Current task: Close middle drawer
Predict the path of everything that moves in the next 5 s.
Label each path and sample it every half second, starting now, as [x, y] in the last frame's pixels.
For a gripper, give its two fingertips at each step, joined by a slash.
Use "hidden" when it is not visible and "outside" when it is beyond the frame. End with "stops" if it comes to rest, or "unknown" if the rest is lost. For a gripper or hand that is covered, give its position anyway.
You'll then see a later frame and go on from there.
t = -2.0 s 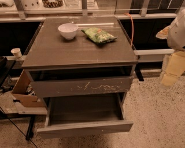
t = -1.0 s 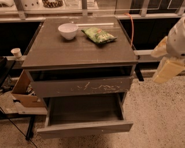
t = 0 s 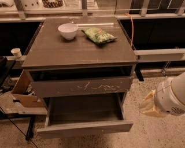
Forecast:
robot gripper: [139, 106]/[140, 111] [137, 111]/[137, 116] [129, 122]/[130, 126] [126, 126]/[127, 130] [123, 130]/[124, 134] [119, 134]/[120, 138] [111, 138]/[112, 142] [110, 138]/[111, 141] [106, 136]/[106, 139] [102, 132]/[103, 135] [99, 129]/[100, 133]

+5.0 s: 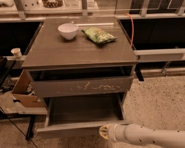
grey wooden drawer: [85, 116] [85, 115] [85, 113] [85, 110] [85, 106] [84, 102] stops
robot gripper: [99, 129]/[100, 133] [98, 128]/[98, 131] [97, 125]/[98, 127] [97, 120]/[97, 123] [98, 114]/[98, 116] [98, 110]/[98, 113] [98, 109]/[98, 112] [99, 108]/[99, 111] [99, 109]/[100, 112] [100, 111]/[101, 114] [101, 108]/[102, 118]

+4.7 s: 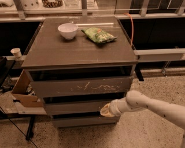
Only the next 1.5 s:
robot gripper: [101, 111]/[101, 114] [102, 106]/[102, 119] [103, 101]/[104, 124] [104, 98]/[105, 127]

